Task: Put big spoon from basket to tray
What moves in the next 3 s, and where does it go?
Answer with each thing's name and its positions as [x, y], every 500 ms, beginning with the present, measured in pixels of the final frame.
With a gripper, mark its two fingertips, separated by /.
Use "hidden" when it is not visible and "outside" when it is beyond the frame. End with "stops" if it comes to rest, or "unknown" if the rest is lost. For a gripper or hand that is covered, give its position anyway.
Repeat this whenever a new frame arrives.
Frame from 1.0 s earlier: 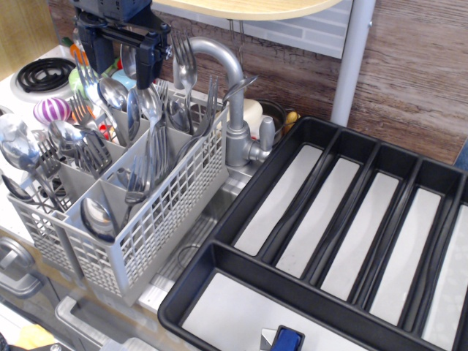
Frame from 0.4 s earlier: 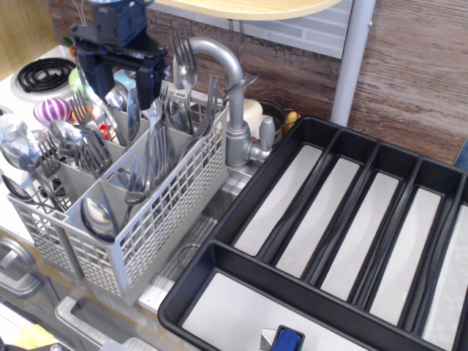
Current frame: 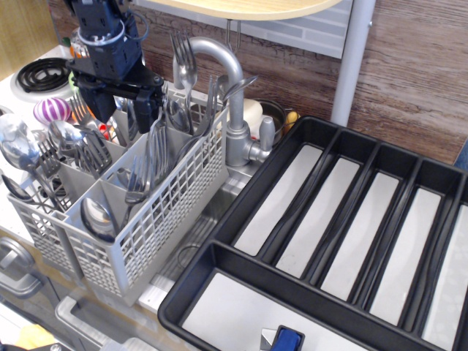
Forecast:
big silver spoon: [124, 157] [120, 160] [108, 145] [136, 59] [273, 49] [305, 101] [337, 152]
black robot gripper: [104, 121]/[144, 132] [119, 131]/[132, 135] [121, 114]/[129, 117] [132, 20]/[140, 23] outside outside [331, 102]/[341, 97]

